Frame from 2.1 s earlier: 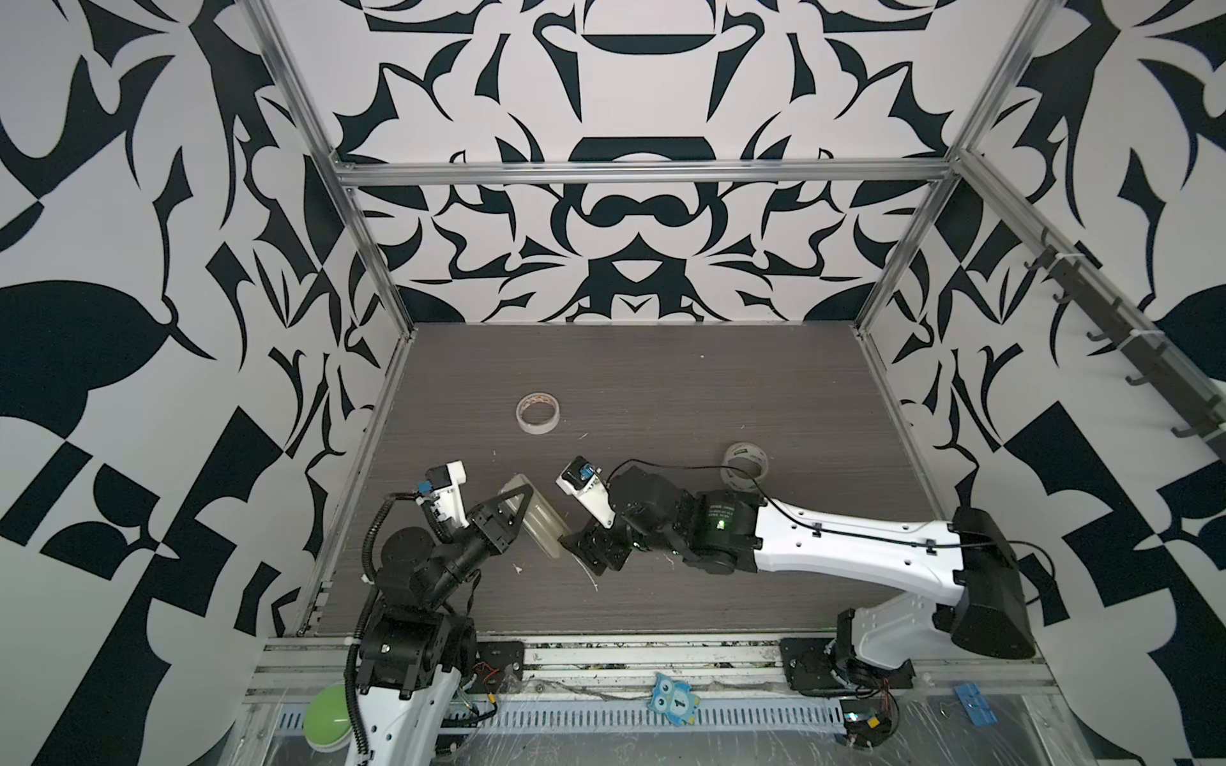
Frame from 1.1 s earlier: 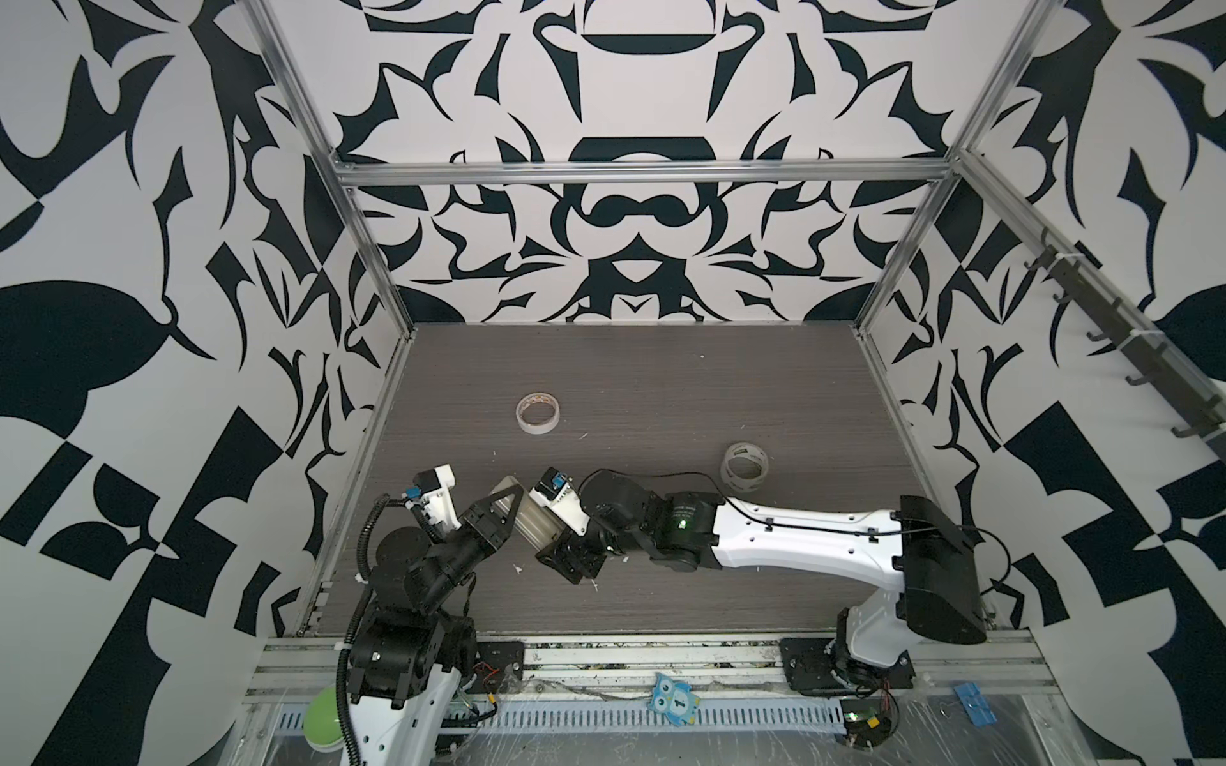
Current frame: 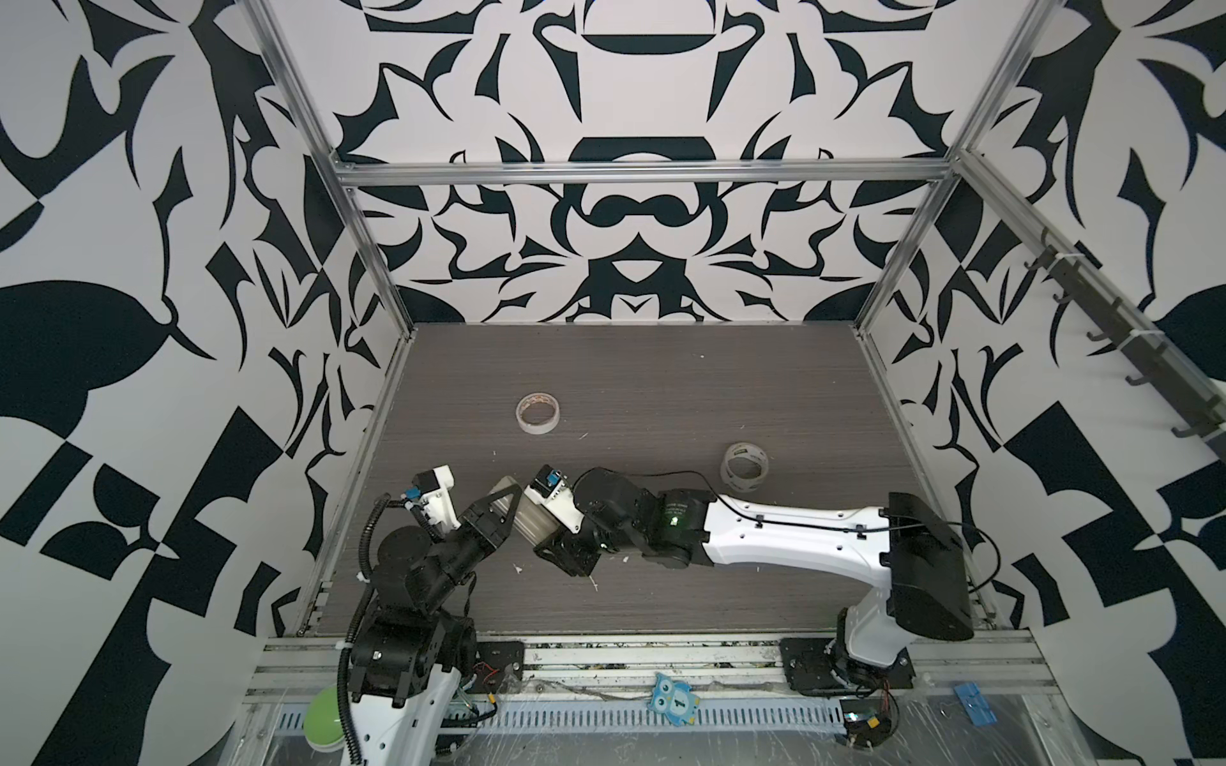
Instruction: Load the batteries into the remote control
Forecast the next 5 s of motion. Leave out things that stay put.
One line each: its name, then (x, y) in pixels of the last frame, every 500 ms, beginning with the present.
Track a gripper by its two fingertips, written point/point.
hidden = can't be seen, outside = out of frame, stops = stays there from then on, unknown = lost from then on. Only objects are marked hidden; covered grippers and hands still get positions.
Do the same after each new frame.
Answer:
white remote control: (527, 519) (527, 519) (528, 518) (540, 508) (569, 481) (588, 459) (586, 445) stops
robot's left gripper: (515, 493)/(520, 489) (515, 493)/(520, 489) (515, 494)/(522, 487) (517, 497)/(529, 485) (530, 490)/(544, 486) (543, 476)/(555, 478) (554, 462)/(564, 471) (581, 453)/(590, 469) (588, 446)/(597, 460) stops
robot's right gripper: (536, 553)/(554, 526) (536, 552)/(553, 526) (536, 551)/(553, 526) (549, 549)/(566, 525) (580, 523)/(597, 504) (600, 498)/(612, 483) (595, 489)/(599, 477) stops

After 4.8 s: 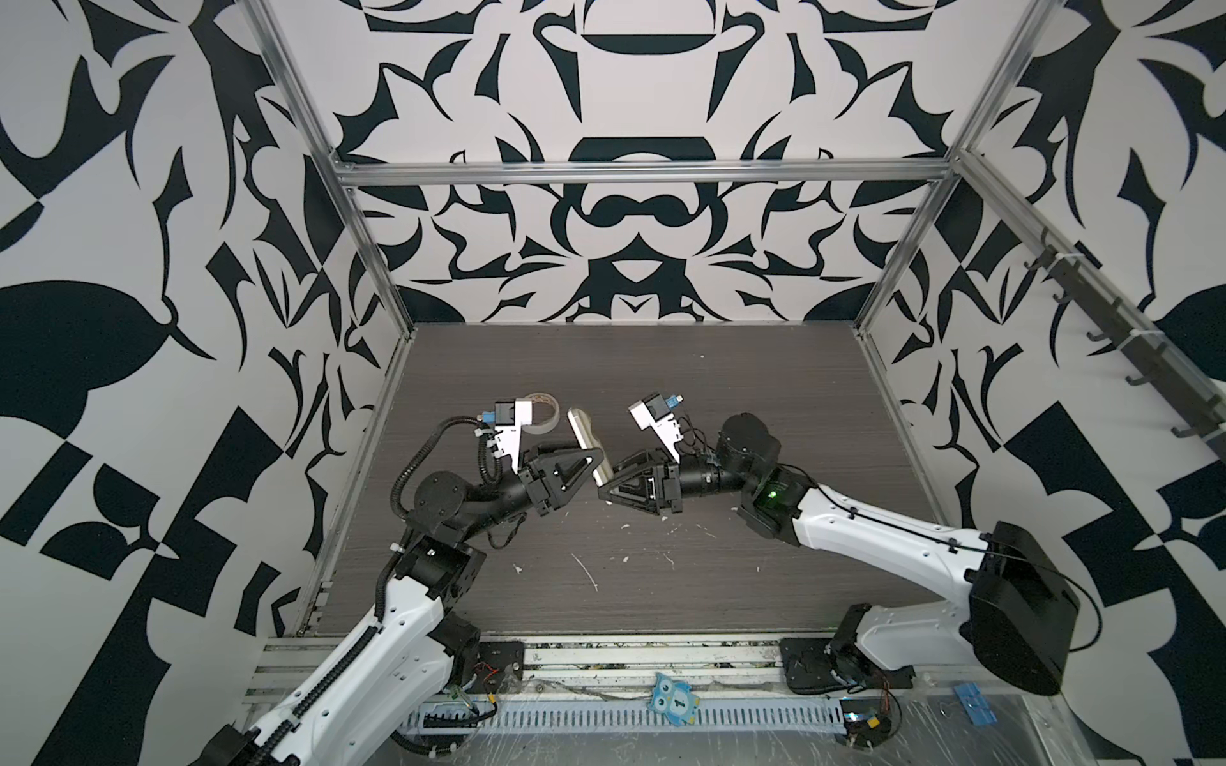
white remote control: (590, 448) (592, 450) (582, 448) (568, 452) (561, 464) (566, 478) (573, 488) (582, 502) (586, 508) stops
robot's left gripper: (596, 444)/(601, 452) (597, 444)/(602, 452) (580, 439)/(591, 443) (558, 451)/(576, 446) (554, 463)/(576, 454) (558, 478)/(582, 471) (561, 486)/(586, 480) (571, 499)/(598, 496) (575, 508)/(601, 506) stops
robot's right gripper: (599, 493)/(597, 483) (601, 497)/(600, 483) (609, 508)/(620, 488) (629, 511)/(651, 486) (638, 509)/(665, 479) (642, 505)/(672, 474) (646, 502)/(678, 471) (654, 504)/(687, 472) stops

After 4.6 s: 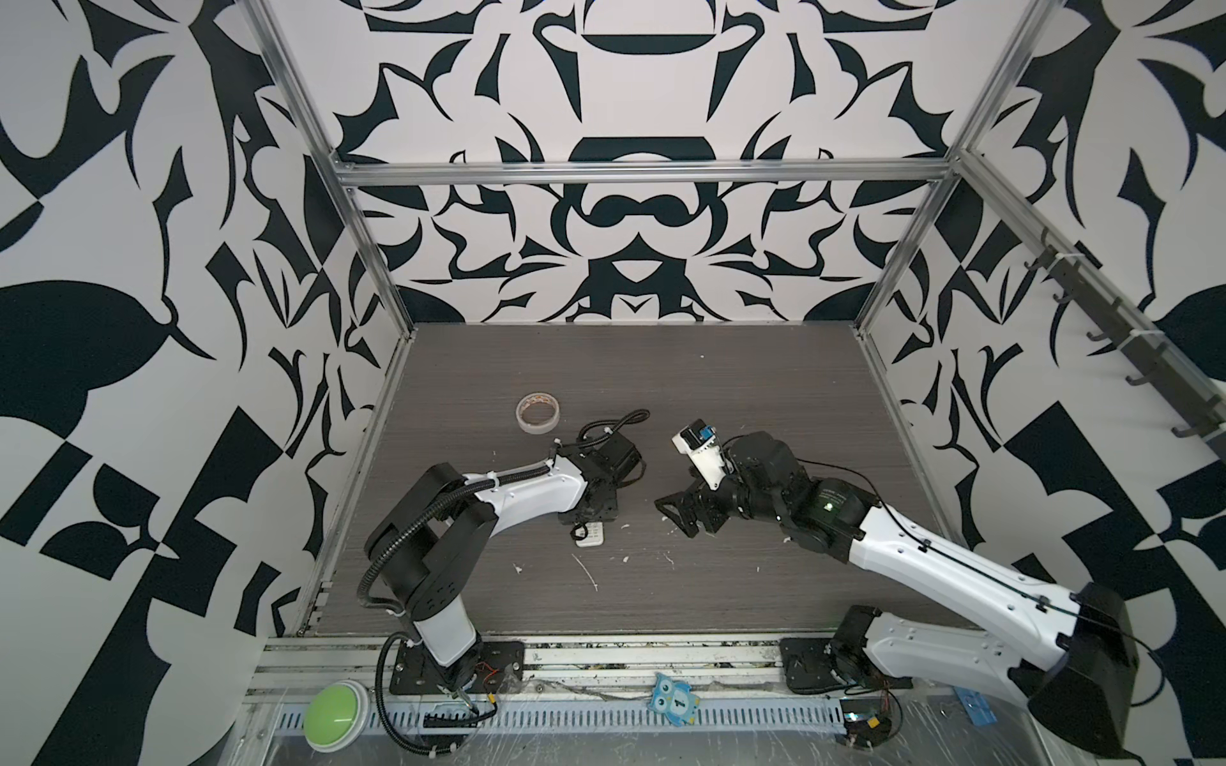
robot's left gripper: (576, 510)/(602, 508) (576, 509)/(601, 507) (564, 510)/(612, 506) (541, 472)/(593, 466) (443, 475)/(495, 450) (425, 468)/(479, 447) (421, 467)/(473, 448) (430, 453)/(480, 439) stops
robot's right gripper: (657, 503)/(690, 472) (662, 498)/(698, 467) (677, 482)/(718, 453) (732, 451)/(782, 439) (782, 444)/(838, 447) (782, 447)/(837, 448) (780, 446)/(834, 446) (775, 453)/(826, 453) (783, 428)/(834, 434) (783, 435)/(833, 440) (785, 445)/(835, 451)

